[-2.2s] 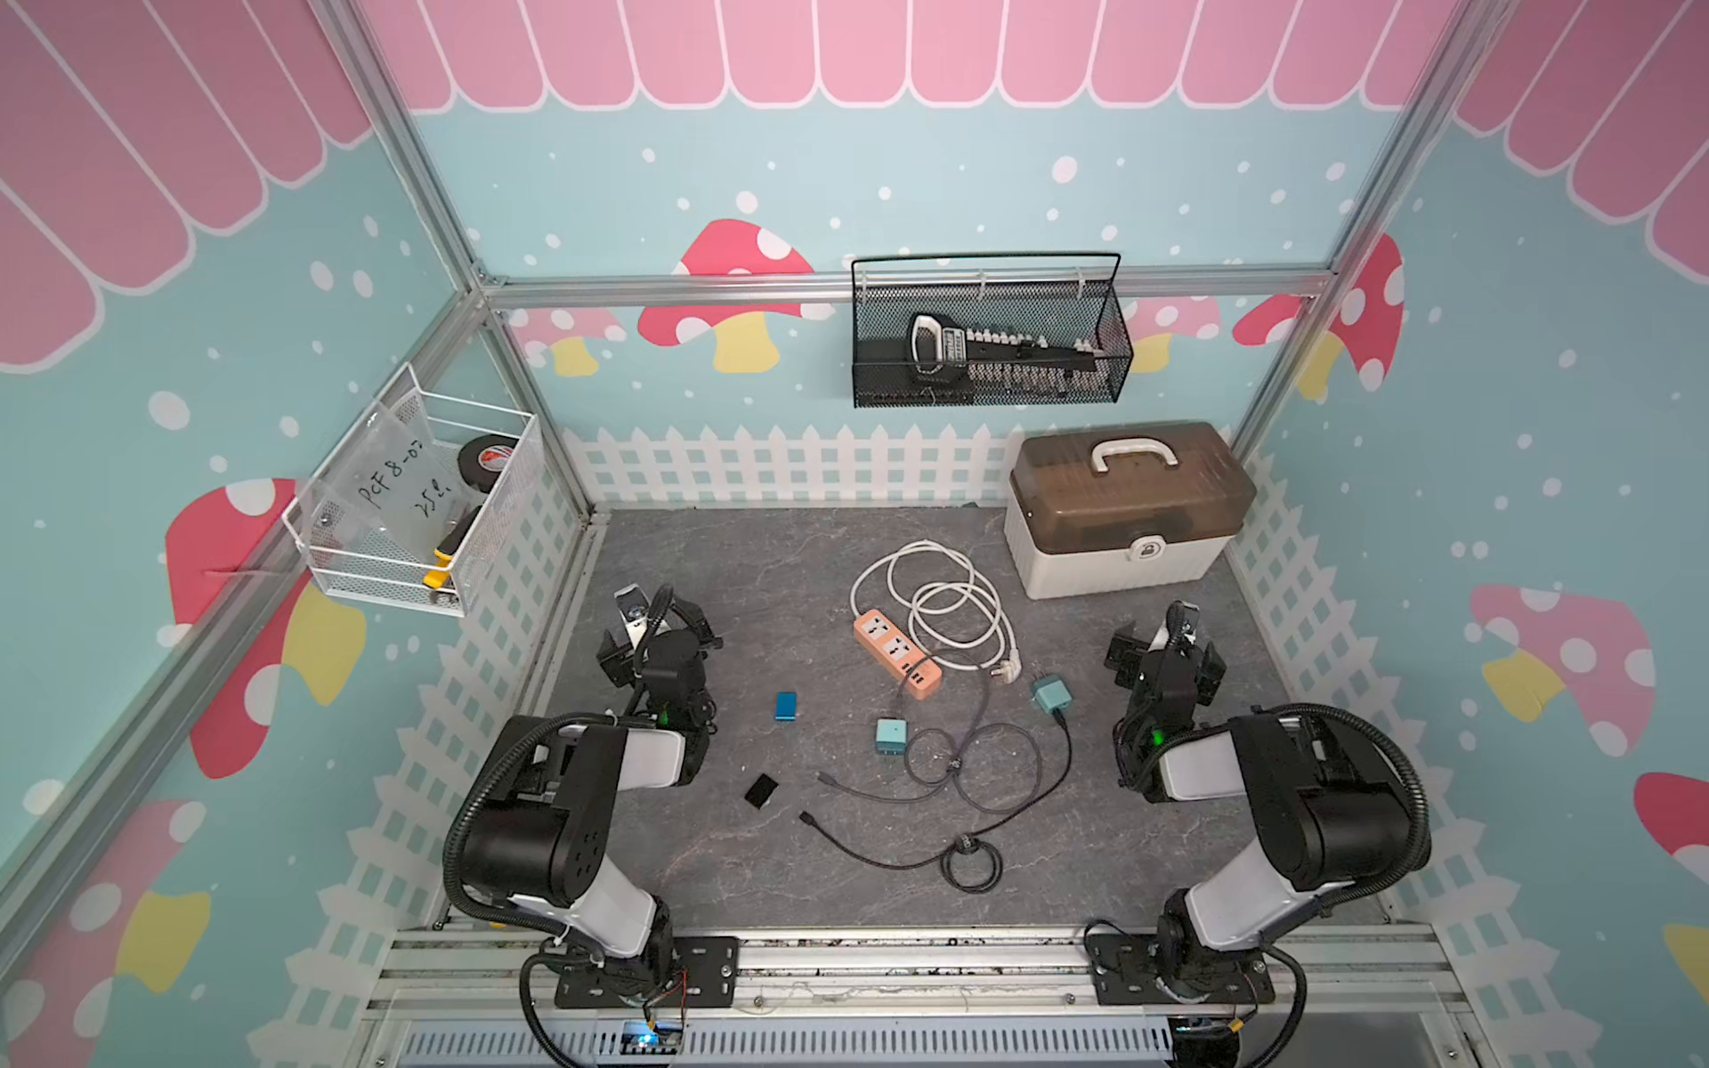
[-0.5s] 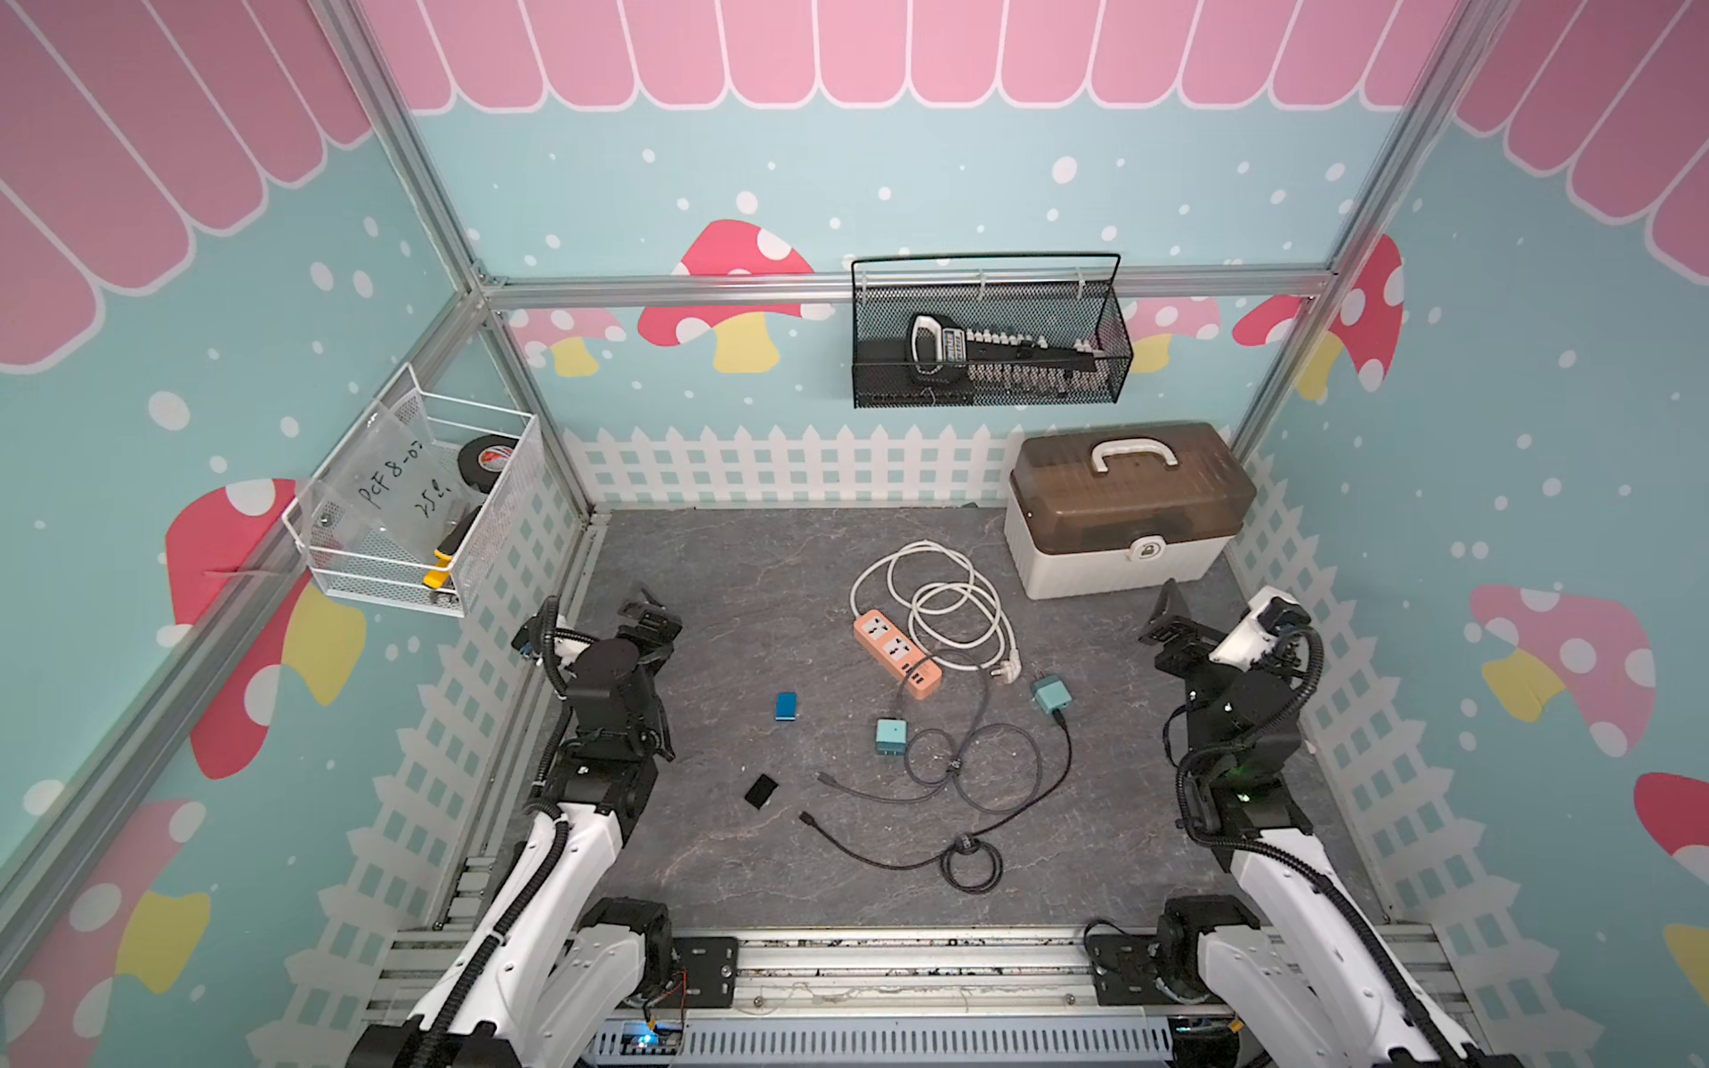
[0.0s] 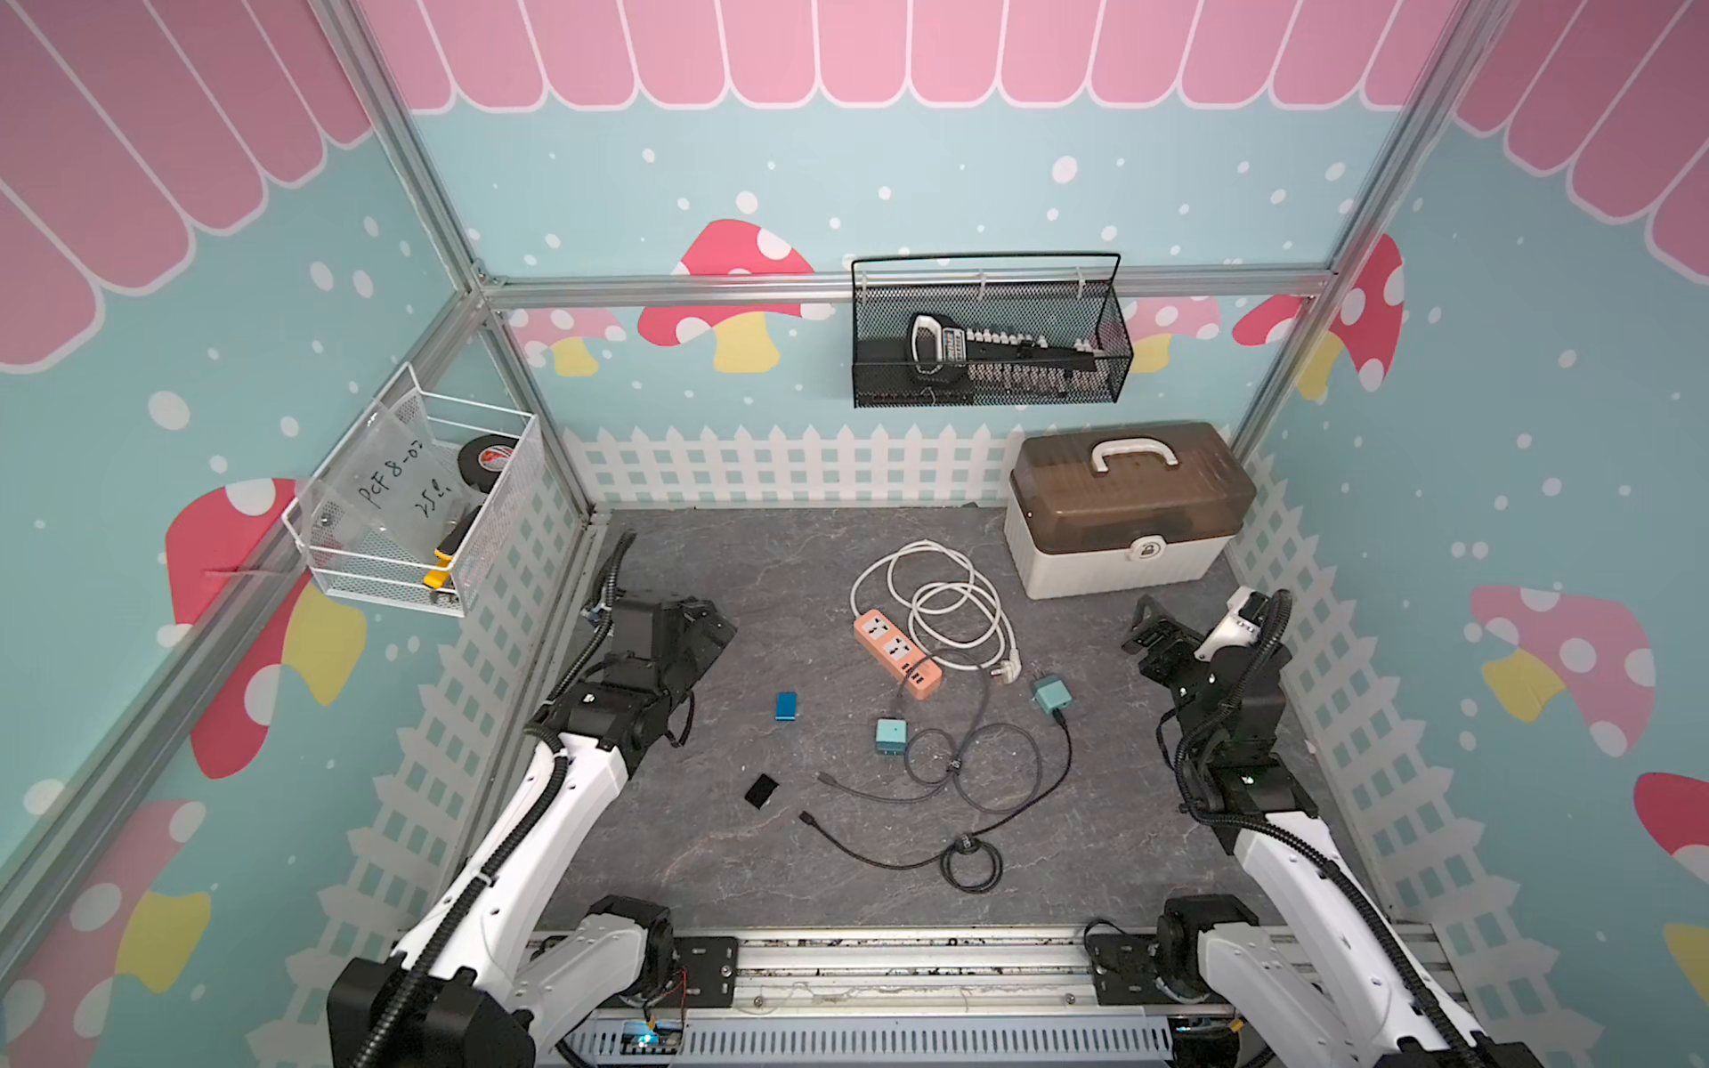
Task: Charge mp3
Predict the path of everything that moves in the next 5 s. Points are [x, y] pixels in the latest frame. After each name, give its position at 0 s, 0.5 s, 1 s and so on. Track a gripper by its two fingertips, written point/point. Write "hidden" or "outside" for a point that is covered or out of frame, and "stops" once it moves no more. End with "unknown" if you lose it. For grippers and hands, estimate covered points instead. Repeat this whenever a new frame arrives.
robot's left gripper: [672, 667]/[715, 613] [700, 746]/[750, 696] [711, 801]/[763, 755] [735, 817]/[783, 772] [751, 823]/[794, 780] [752, 822]/[796, 779] [752, 822]/[796, 780] [745, 810]/[795, 765] [742, 802]/[785, 765] [741, 810]/[778, 778] [746, 809]/[780, 781]
robot's right gripper: [1144, 598]/[1203, 631] [1103, 612]/[1171, 636] [1074, 639]/[1142, 653] [1047, 650]/[1114, 656] [1037, 651]/[1102, 654] [1035, 652]/[1098, 655] stops

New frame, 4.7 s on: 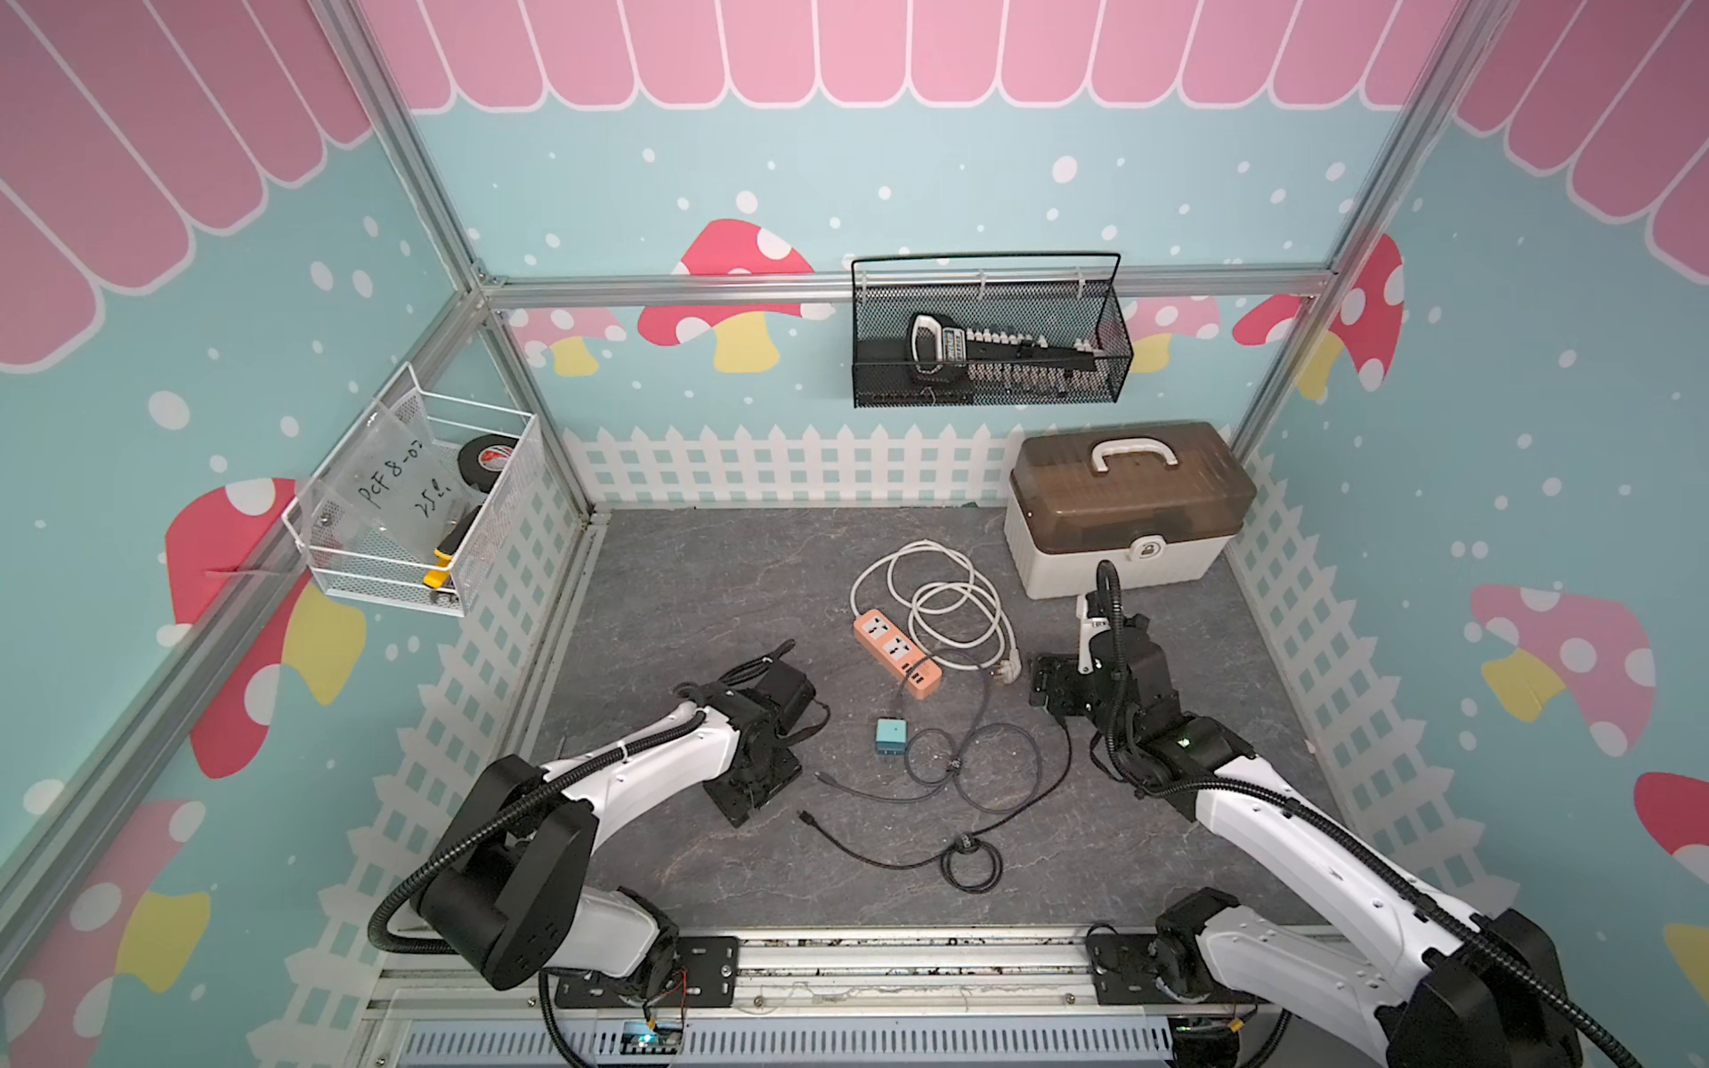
robot's left gripper: [743, 809]/[778, 780] [748, 809]/[780, 783] [754, 803]/[781, 781] [759, 798]/[779, 782] [761, 773]/[779, 756] [736, 743]/[753, 724] [733, 742]/[750, 723] [732, 744]/[749, 725] [732, 745]/[749, 726] [744, 752]/[760, 734] [763, 753]/[776, 734]
robot's right gripper: [1027, 656]/[1088, 656] [1026, 657]/[1087, 656] [1025, 657]/[1085, 657] [1018, 658]/[1077, 657] [926, 699]/[978, 674] [844, 776]/[876, 741] [822, 797]/[844, 770] [823, 787]/[836, 772] [829, 780]/[836, 772] [834, 776]/[835, 776] [824, 749]/[825, 748]

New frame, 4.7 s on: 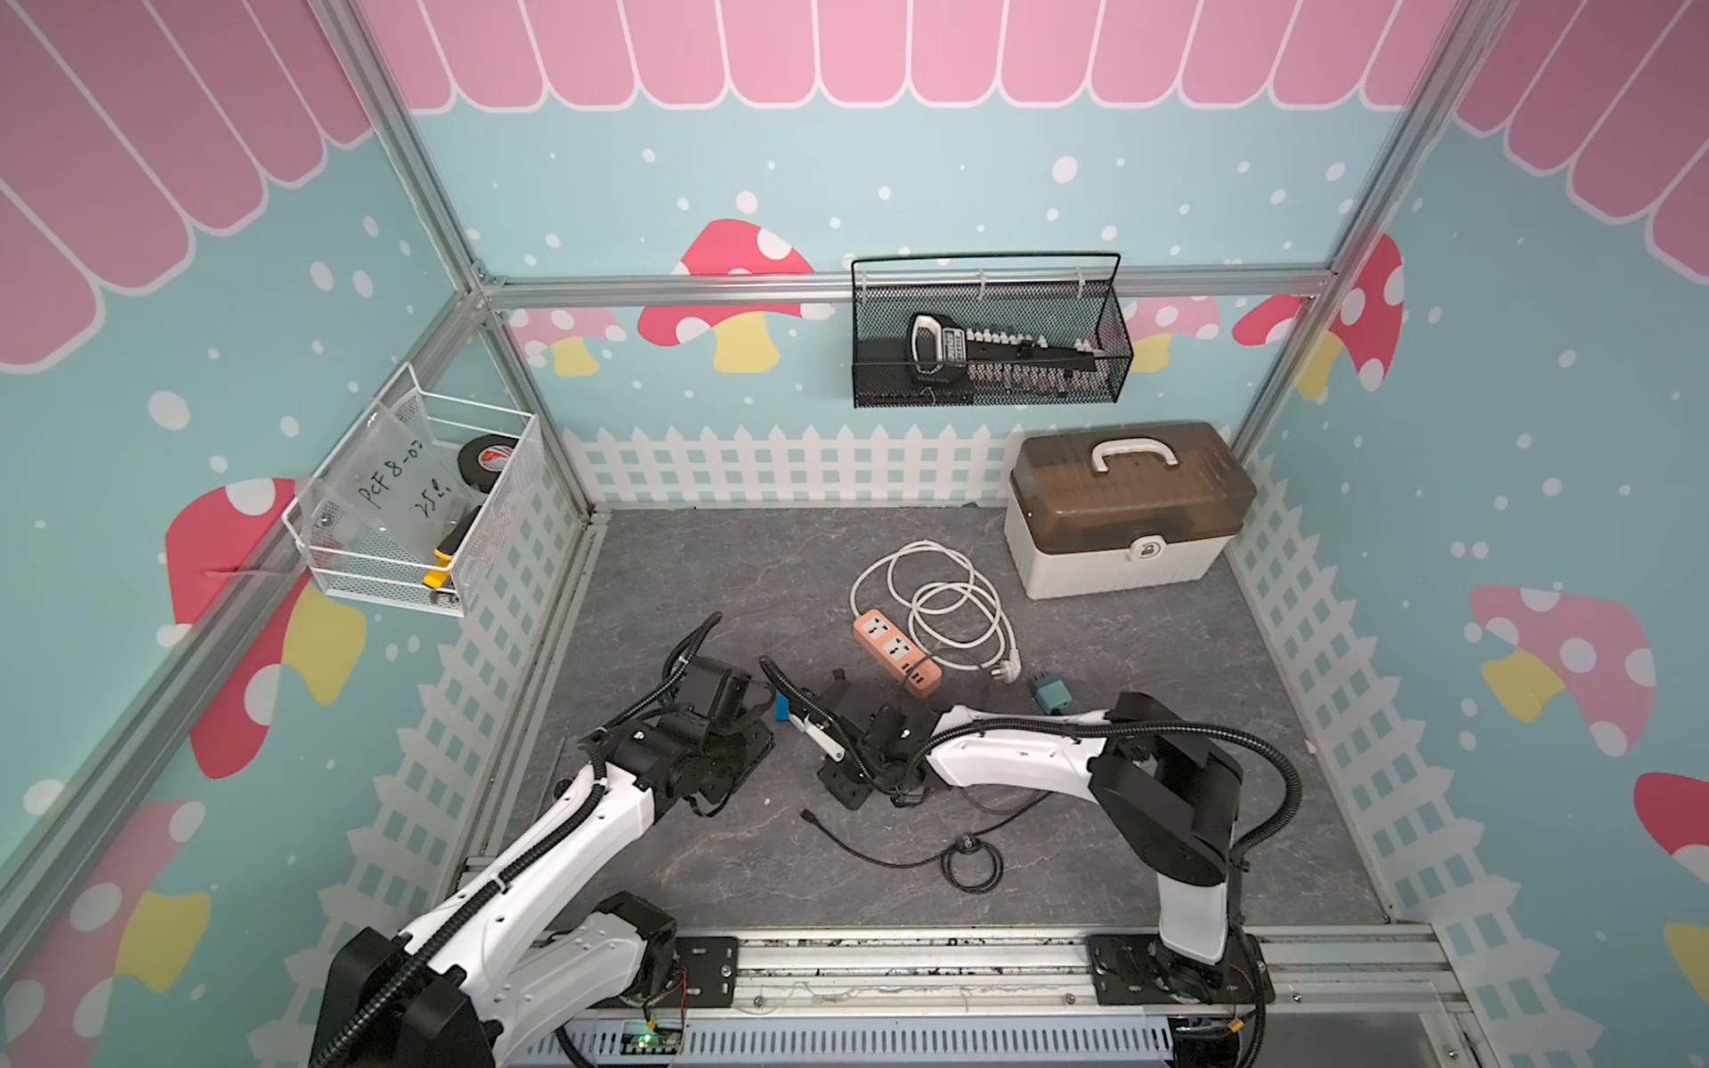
robot's left gripper: [750, 756]/[766, 737] [769, 740]/[780, 722] [780, 730]/[787, 713] [783, 720]/[788, 705] [781, 712]/[785, 699] stops
robot's right gripper: [834, 769]/[834, 768] [830, 743]/[831, 743] [826, 742]/[827, 742] [819, 727]/[820, 726] [820, 724]/[820, 724] [819, 726]/[819, 726] [819, 727]/[819, 727] [819, 725]/[819, 725] [820, 720]/[820, 720] stops

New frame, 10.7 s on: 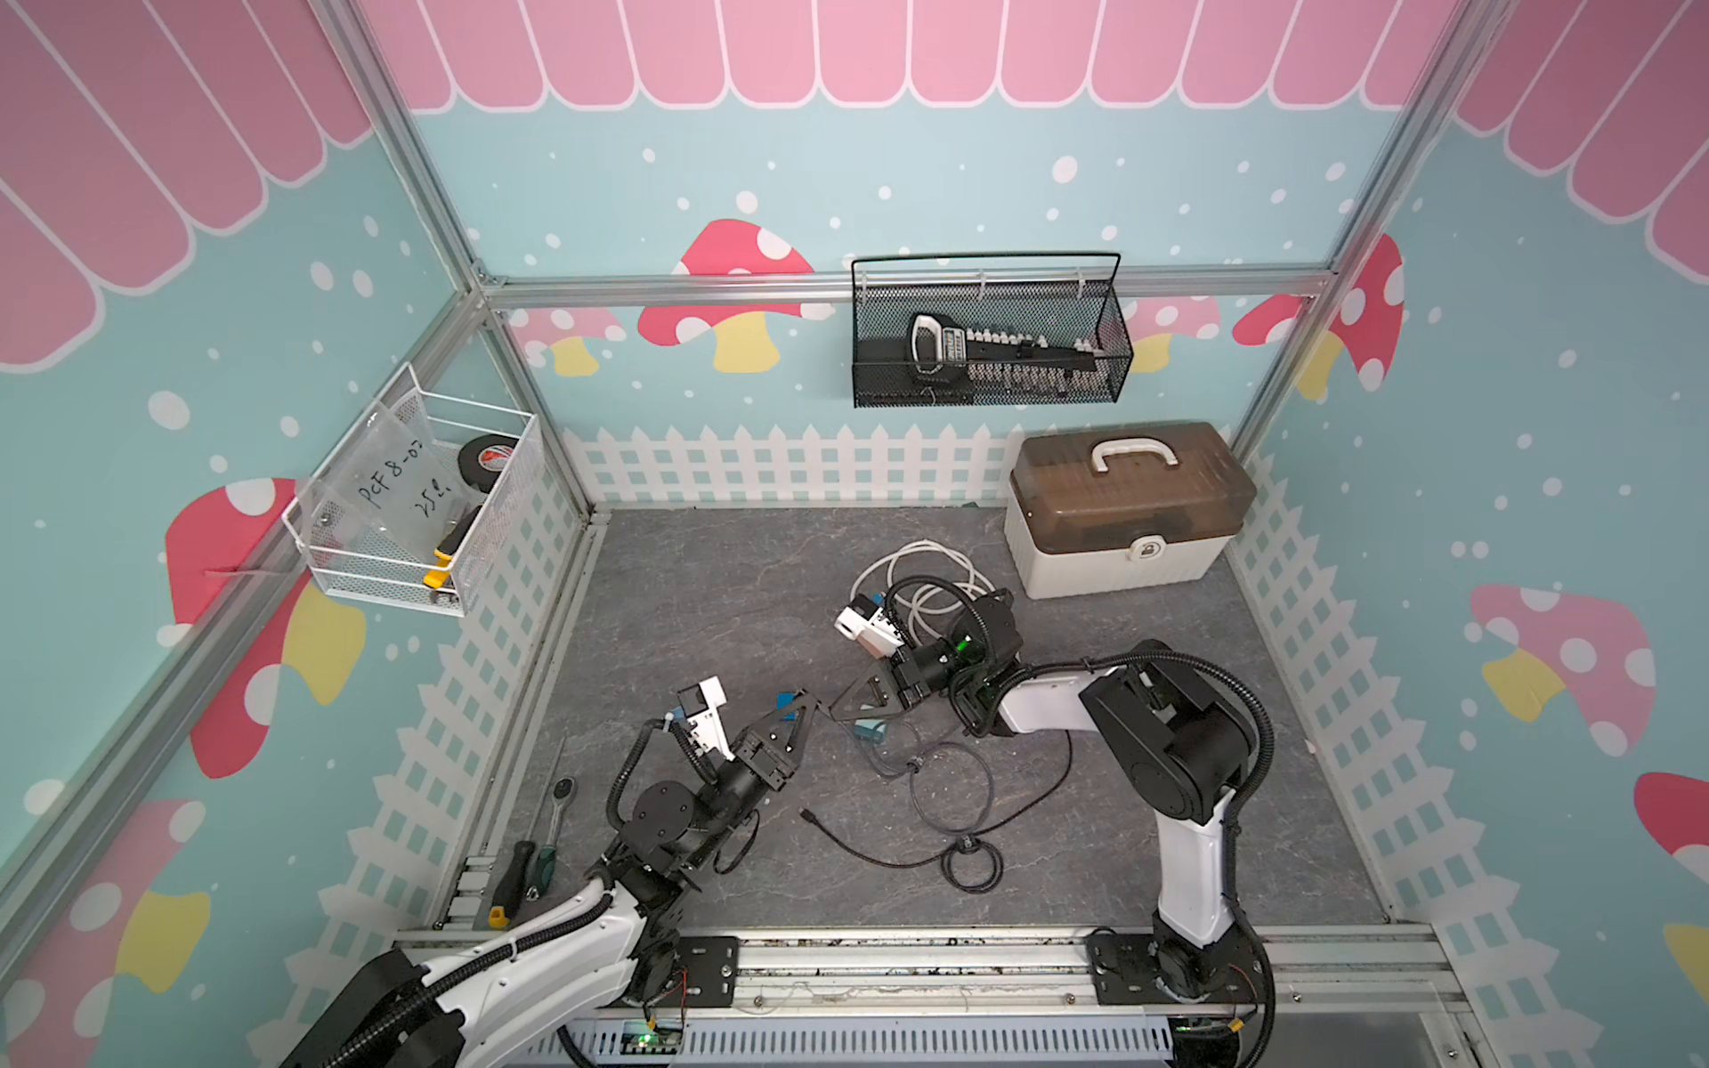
black mp3 player: [798, 705] [836, 750] [832, 753] [811, 765] [799, 770] [800, 774] stops
robot's left gripper: [813, 707]/[818, 705] [848, 754]/[854, 756] [832, 756]/[843, 753] [809, 766]/[822, 757] [797, 769]/[813, 755] [786, 772]/[805, 754] [769, 782]/[791, 758] [774, 796]/[802, 770] [789, 771]/[818, 745] [805, 761]/[836, 734] [816, 754]/[850, 727]
robot's right gripper: [832, 713]/[832, 713] [839, 658]/[837, 661] [883, 636]/[897, 633] [896, 697]/[915, 693] [876, 726]/[898, 721] [873, 720]/[899, 714] [861, 727]/[884, 721] [856, 722]/[873, 717] [857, 722]/[869, 718] [850, 722]/[862, 716] [860, 728]/[879, 721]

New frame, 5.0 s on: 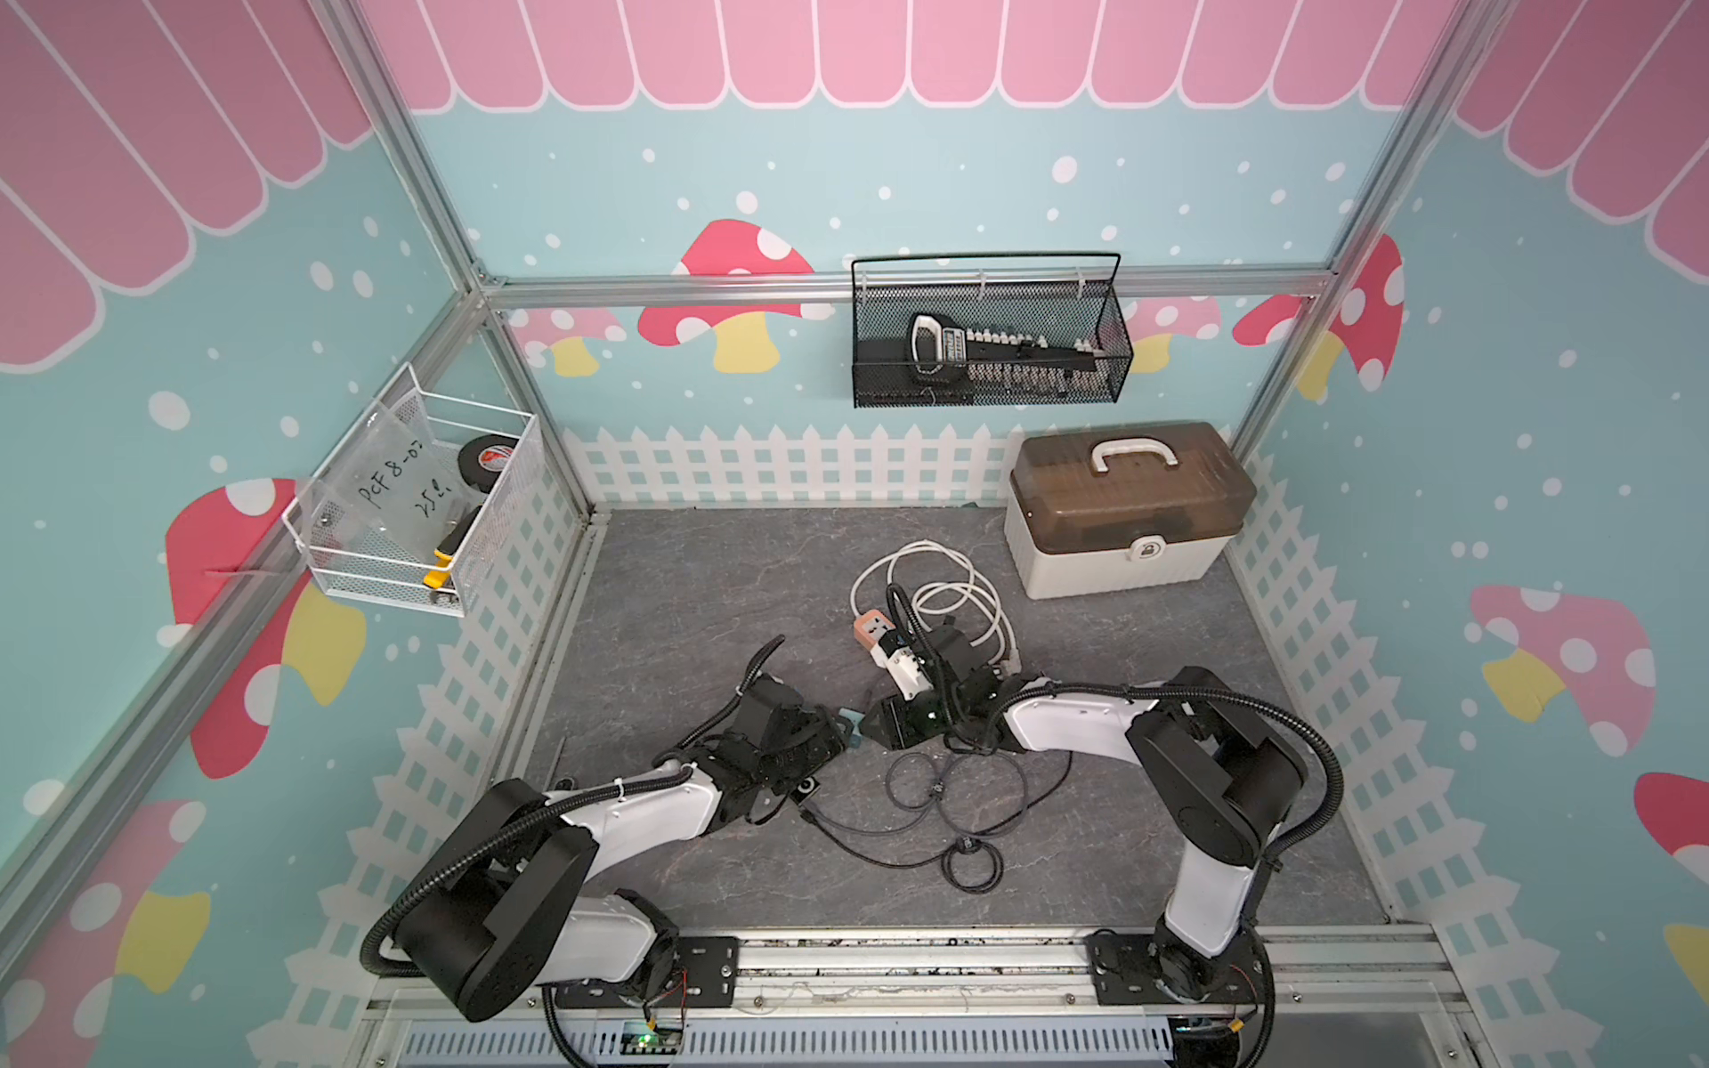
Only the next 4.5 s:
robot's right gripper: [860, 728]/[879, 721] [857, 719]/[876, 715] [855, 707]/[872, 706] [854, 696]/[871, 698] [854, 691]/[871, 693] [853, 700]/[869, 700] [856, 700]/[861, 700] [834, 694]/[837, 694] [819, 688]/[821, 688] [818, 695]/[821, 694]

